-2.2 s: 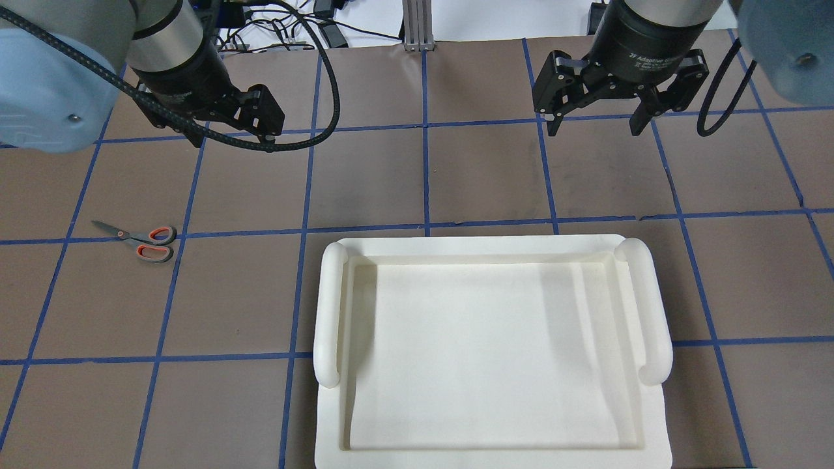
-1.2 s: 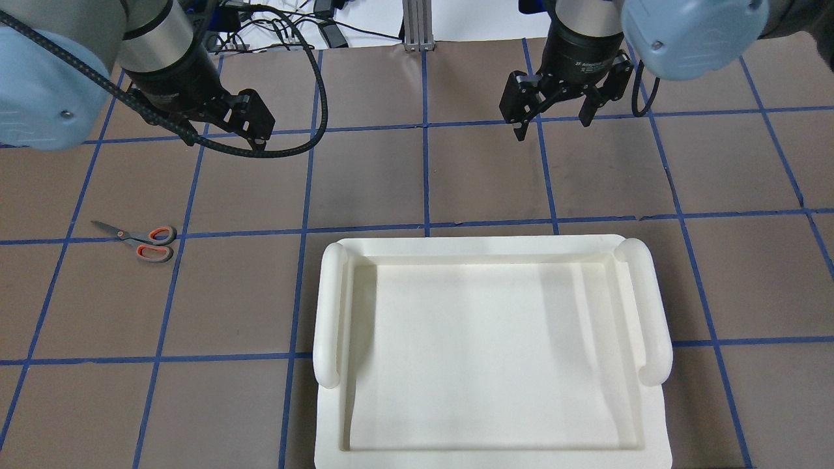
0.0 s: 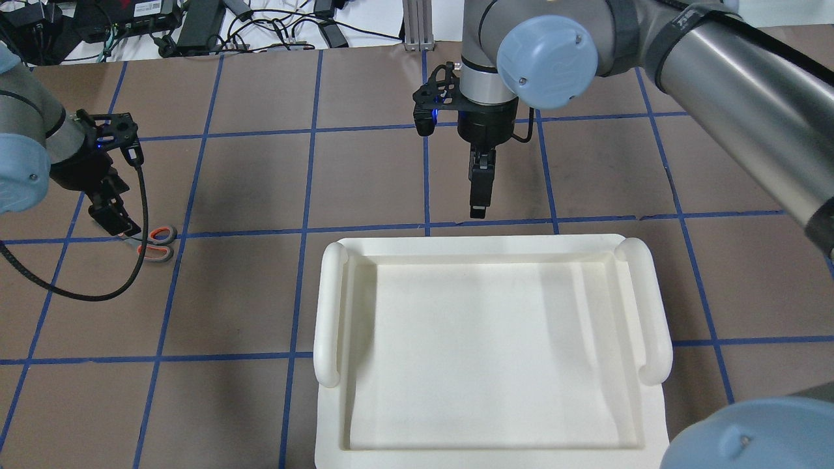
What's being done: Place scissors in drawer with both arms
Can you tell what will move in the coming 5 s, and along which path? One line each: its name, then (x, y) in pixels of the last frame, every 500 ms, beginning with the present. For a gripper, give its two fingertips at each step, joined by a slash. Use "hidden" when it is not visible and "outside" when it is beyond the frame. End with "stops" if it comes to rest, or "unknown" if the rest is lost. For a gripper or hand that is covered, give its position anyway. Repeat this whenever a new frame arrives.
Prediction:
orange-handled scissors: (138, 241) (138, 241) (138, 241) (138, 241) (138, 241) (138, 241) (138, 241) (137, 240) (136, 236) (134, 219) (133, 203)
wooden drawer with white handle: hidden hidden hidden hidden hidden hidden hidden (465, 283) (464, 273) (462, 256) (460, 239)
robot's left gripper: (125, 194)/(135, 232) (117, 212)/(103, 253) (117, 214)/(97, 253) (126, 220)/(107, 258) (139, 222)/(122, 258) (145, 226)/(129, 260) (144, 233)/(133, 255) (140, 235)/(133, 248) (137, 230)/(130, 243) (135, 213)/(127, 226) (133, 196)/(126, 209)
robot's right gripper: (477, 216)/(479, 179) (470, 235)/(468, 199) (477, 241)/(471, 207) (478, 250)/(473, 217) (481, 256)/(475, 223) (482, 261)/(476, 229) (479, 255)/(474, 226) (476, 239)/(471, 210) (476, 217)/(471, 187) (473, 201)/(470, 172) (468, 186)/(465, 156)

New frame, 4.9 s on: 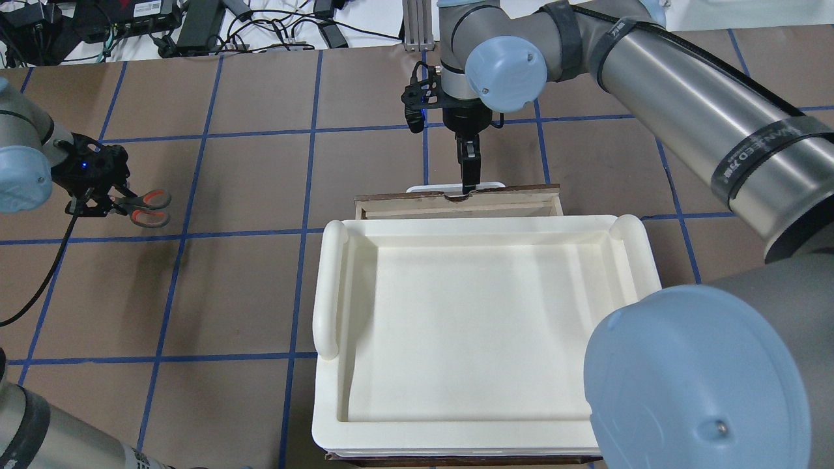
orange-handled scissors: (133, 206) (135, 195) (145, 176) (173, 164) (206, 155) (277, 164) (347, 172) (403, 193) (441, 212) (460, 226) (463, 234)
wooden drawer with white handle: (460, 244) (462, 230) (465, 218) stops
robot's left gripper: (133, 199)/(126, 213) (134, 190)/(126, 204) (142, 171)/(134, 186) (156, 155)/(147, 171) (202, 148)/(194, 165) (267, 156)/(262, 172) (343, 168)/(341, 186) (398, 186)/(398, 204) (434, 209)/(436, 227) (448, 227)/(451, 243) (451, 233)/(454, 249)
robot's right gripper: (469, 190)/(466, 160) (470, 176)/(467, 146) (476, 166)/(474, 135) (474, 162)/(472, 130) (474, 138)/(474, 98) (513, 111)/(527, 61) (572, 143)/(622, 100) (579, 164)/(650, 142) (580, 166)/(655, 150) (581, 166)/(657, 154) (583, 171)/(663, 165)

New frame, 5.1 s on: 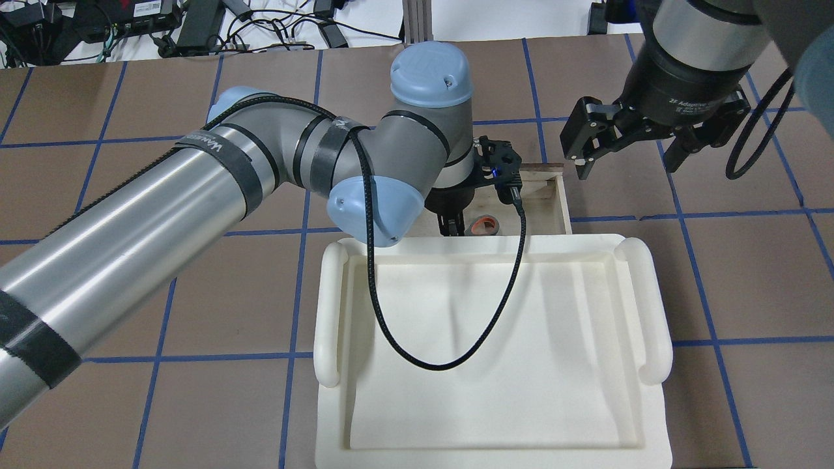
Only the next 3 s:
robot's left gripper: (451, 229)/(454, 249) (431, 184)/(441, 229) (324, 124)/(345, 169) (205, 117)/(258, 150) (177, 144)/(243, 150) (173, 147)/(239, 147) (173, 151)/(240, 149)

